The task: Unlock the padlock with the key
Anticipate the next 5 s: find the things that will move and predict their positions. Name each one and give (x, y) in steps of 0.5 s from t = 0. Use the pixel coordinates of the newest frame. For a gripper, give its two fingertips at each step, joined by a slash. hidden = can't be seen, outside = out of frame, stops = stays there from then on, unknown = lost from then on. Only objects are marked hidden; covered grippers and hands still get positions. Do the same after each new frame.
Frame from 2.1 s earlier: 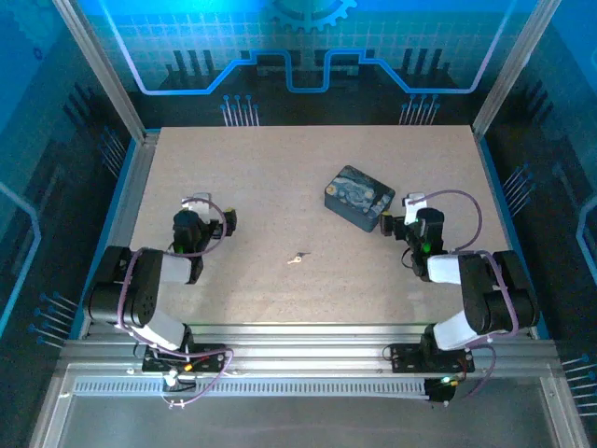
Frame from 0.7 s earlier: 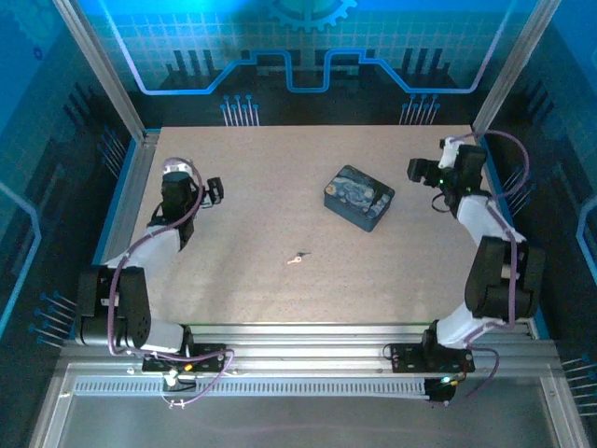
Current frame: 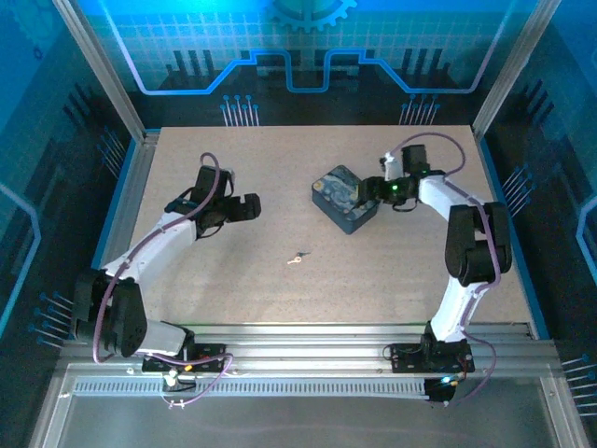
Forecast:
blue painted tin box: (346, 199) (292, 211) (284, 213) (277, 212) (271, 211) stops
robot's left gripper: (222, 209)/(253, 205) (232, 229)/(262, 220) (240, 234)/(265, 222) (233, 237)/(260, 221) (222, 239)/(249, 223) (219, 241)/(247, 227) (216, 249)/(244, 235) (254, 267)/(269, 260) (278, 260)/(286, 256) (274, 258)/(285, 253) (264, 255)/(275, 249)
robot's right gripper: (359, 193)/(376, 197) (289, 220)/(311, 221) (294, 213)/(312, 217) (279, 225)/(293, 228) (281, 236)/(298, 235) (298, 258)/(309, 254) (301, 260)/(304, 259) (303, 257)/(303, 257) (299, 255)/(299, 255) (303, 259)/(312, 260) (290, 254)/(304, 253)

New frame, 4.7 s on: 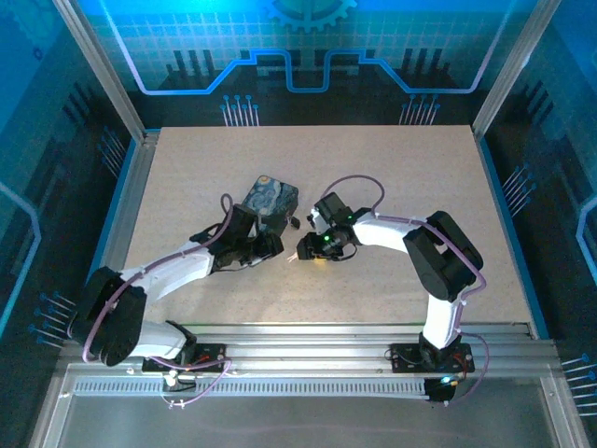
small silver keys on a ring: (297, 255) (298, 255) (299, 253) (300, 251) (301, 250) (301, 251) (301, 252) (301, 253) (300, 249) (297, 245) (295, 241)
robot's left gripper: (269, 254)/(280, 249) (260, 256)/(271, 250) (256, 258)/(268, 252) (272, 266)/(283, 261) (281, 253)/(291, 247) (271, 251)/(281, 244) (261, 256)/(271, 249) (275, 261)/(285, 256) (292, 261)/(298, 256) (295, 254)/(299, 251) (292, 252)/(295, 248)
robot's right gripper: (300, 257)/(312, 257) (291, 253)/(303, 251) (300, 250)/(300, 250) (302, 253)/(302, 253) (303, 254)/(307, 256) (296, 244)/(306, 245) (299, 249)/(300, 249) (304, 253)/(304, 253) (300, 246)/(300, 246) (297, 242)/(297, 242) (295, 243)/(295, 243)

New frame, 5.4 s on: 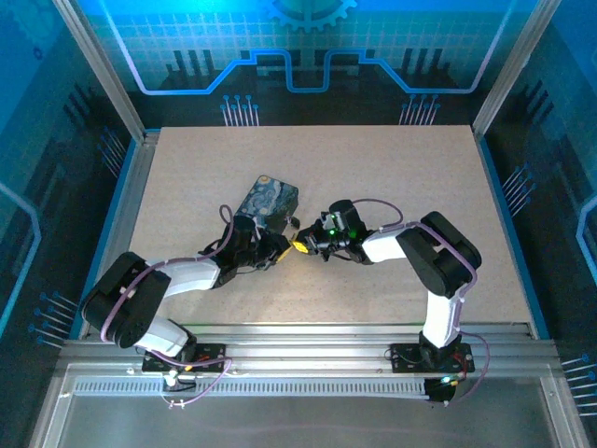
small silver keys on a ring: (293, 240) (292, 241) (288, 242) (285, 243) (284, 244) (293, 241) (303, 238) (307, 237) (307, 238) (306, 237) (308, 233)
robot's left gripper: (289, 249)/(291, 245) (287, 250)/(290, 246) (281, 253)/(284, 248) (281, 253)/(283, 250) (277, 249)/(277, 249) (290, 244)/(290, 244) (301, 240)/(301, 240) (304, 238)/(304, 238) (298, 237)/(298, 237) (291, 235)/(296, 232) (275, 225)/(288, 231)
robot's right gripper: (293, 242)/(293, 242) (292, 244)/(292, 244) (289, 245)/(289, 245) (287, 246)/(287, 246) (287, 247)/(292, 253) (311, 234)/(318, 237) (314, 232)/(319, 233) (309, 232)/(312, 233) (308, 233)/(308, 233) (308, 232)/(308, 232) (311, 228)/(311, 228)

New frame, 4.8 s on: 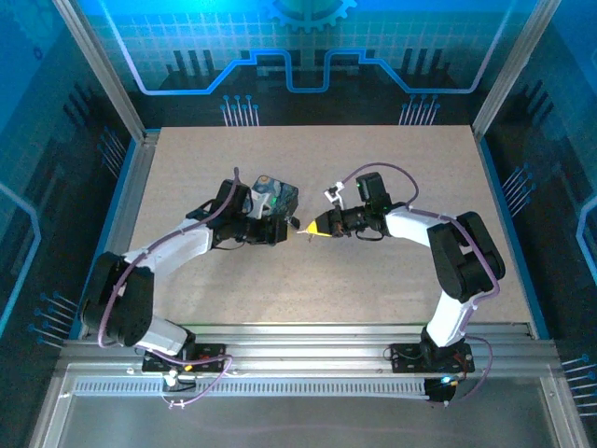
robot's left gripper: (280, 236)/(289, 235) (286, 224)/(295, 239) (293, 219)/(299, 234) (299, 221)/(303, 232) (305, 227)/(306, 231) (304, 231)/(304, 231) (297, 228)/(297, 228) (297, 238)/(297, 238) (298, 238)/(298, 238) (297, 238)/(297, 238) (289, 230)/(292, 235)
robot's right gripper: (310, 230)/(310, 230) (314, 226)/(314, 226) (316, 226)/(316, 226) (312, 228)/(312, 228) (312, 228)/(312, 228) (311, 225)/(316, 230) (325, 216)/(329, 217) (311, 226)/(312, 219) (303, 231)/(304, 227) (301, 231)/(301, 230) (308, 230)/(308, 230)

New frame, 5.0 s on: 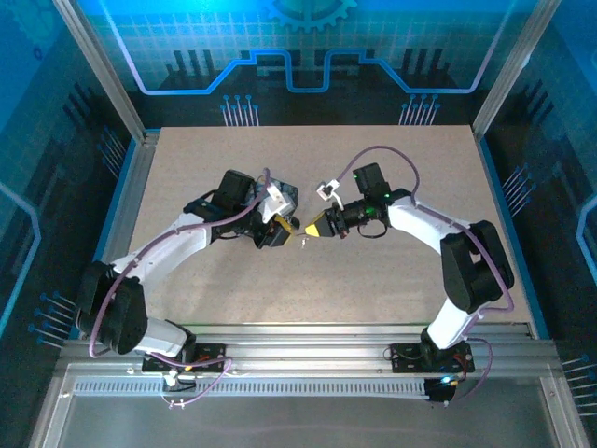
blue painted tin box: (267, 210) (267, 210) (266, 209) (251, 200) (246, 196) (245, 196) (242, 196) (240, 195) (244, 196) (253, 197) (259, 200)
small black padlock: (294, 222) (294, 222) hidden hidden hidden hidden hidden hidden hidden (275, 216) (276, 215)
small silver keys on a ring: (303, 238) (325, 220) (348, 214) (353, 214) (351, 215) (348, 218) (347, 219) (345, 219) (336, 220) (322, 221) (311, 220)
robot's left gripper: (289, 230)/(292, 235) (279, 211)/(283, 212) (294, 228)/(309, 225) (267, 217)/(283, 210) (255, 223)/(270, 216) (257, 217)/(271, 209) (249, 226)/(261, 219) (244, 224)/(257, 217) (246, 222)/(254, 218) (268, 216)/(274, 210) (280, 216)/(283, 208)
robot's right gripper: (308, 230)/(308, 230) (328, 216)/(328, 216) (358, 208)/(358, 208) (359, 209)/(359, 209) (356, 212)/(356, 212) (354, 213)/(354, 213) (352, 213)/(352, 213) (351, 214)/(351, 214) (345, 218)/(345, 218) (331, 222)/(331, 222) (315, 213)/(315, 213)

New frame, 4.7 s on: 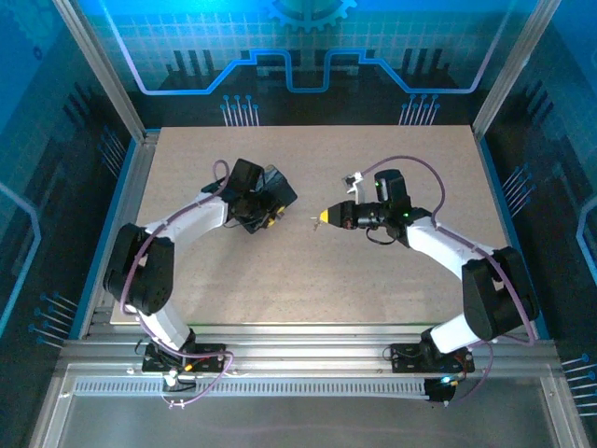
small silver keys on a ring: (316, 221) (308, 219) (299, 217) (294, 214) stops
robot's right gripper: (323, 216)/(323, 216) (311, 214)/(311, 214) (304, 213)/(304, 213) (300, 208)/(300, 208) (299, 208)/(299, 208) (297, 211)/(297, 211) (296, 209)/(296, 209) (296, 208)/(296, 208) (295, 205)/(295, 205) (294, 206)/(294, 206) (304, 215)/(304, 215)

